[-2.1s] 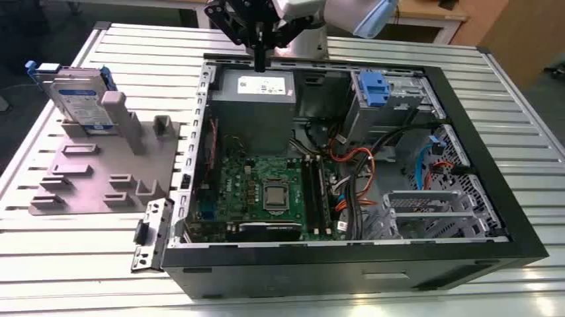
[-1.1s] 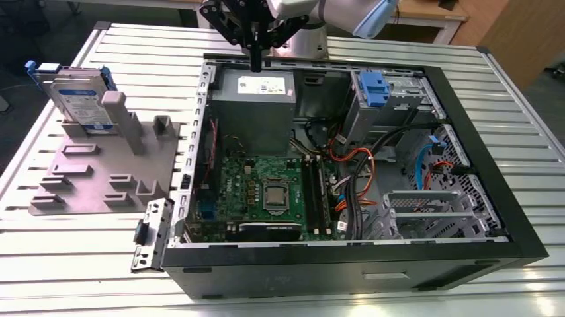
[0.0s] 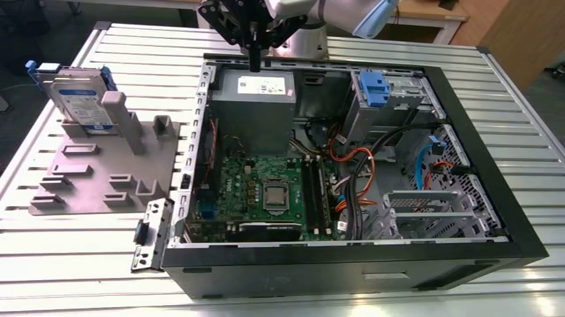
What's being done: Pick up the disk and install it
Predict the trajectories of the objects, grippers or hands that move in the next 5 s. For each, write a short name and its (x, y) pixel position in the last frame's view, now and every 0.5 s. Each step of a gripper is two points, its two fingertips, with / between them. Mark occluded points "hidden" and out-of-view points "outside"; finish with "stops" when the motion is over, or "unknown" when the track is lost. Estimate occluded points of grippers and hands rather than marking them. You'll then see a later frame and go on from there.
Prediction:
gripper: (256, 68)/(255, 68) (254, 68)/(254, 68) (252, 68)/(251, 68) (251, 68)/(250, 68) (250, 68)/(249, 68) (249, 68)/(248, 68) (248, 68)/(247, 68) (247, 68)/(247, 68) (246, 68)/(246, 68) stops

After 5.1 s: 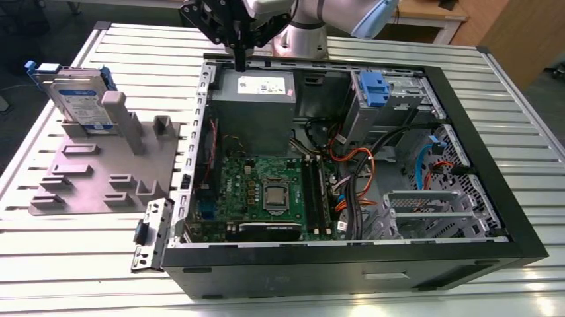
gripper: (242, 68)/(241, 68) (241, 68)/(240, 68) (239, 68)/(239, 68) (239, 68)/(238, 68) (238, 68)/(237, 68) (236, 68)/(235, 68) (233, 68)/(232, 68) (226, 69)/(226, 69) stops

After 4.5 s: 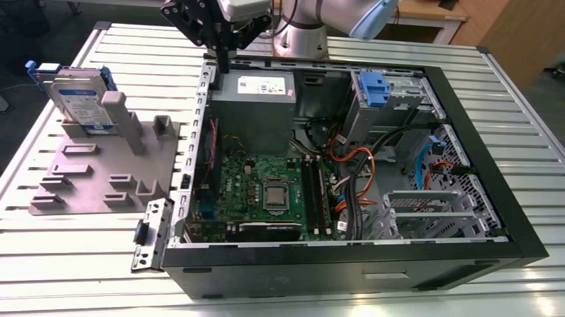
gripper: (225, 69)/(225, 69) (224, 69)/(224, 69) (220, 69)/(219, 69) (213, 69)/(212, 69) (211, 69)/(211, 69) stops

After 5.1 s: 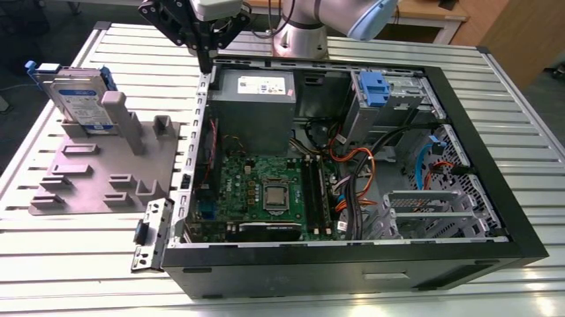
gripper: (208, 69)/(207, 69) (207, 69)/(206, 69) (202, 69)/(202, 69) (199, 69)/(199, 69) (192, 68)/(192, 68) (192, 68)/(192, 68) (190, 68)/(189, 68) stops

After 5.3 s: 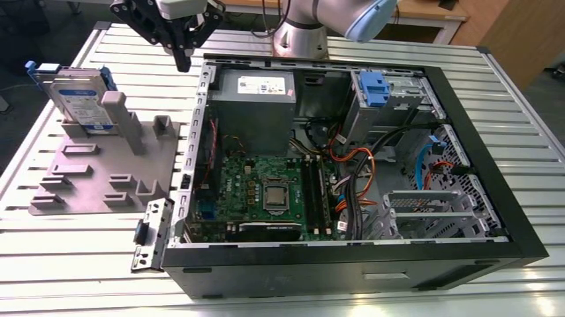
gripper: (186, 68)/(185, 68) (185, 68)/(185, 68) (181, 68)/(181, 68) (181, 68)/(180, 68) (181, 68)/(180, 68) (176, 67)/(176, 67) (176, 67)/(176, 67) (172, 67)/(172, 67) stops

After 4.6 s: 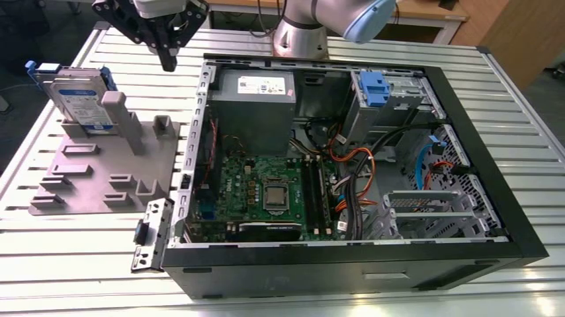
gripper: (171, 67)/(171, 67) (168, 67)/(168, 67) (161, 67)/(160, 67) (160, 67)/(160, 67) (160, 67)/(159, 67) (157, 67)/(156, 66) (155, 67)/(154, 66) (154, 67)/(153, 67) (149, 67)/(149, 67) stops

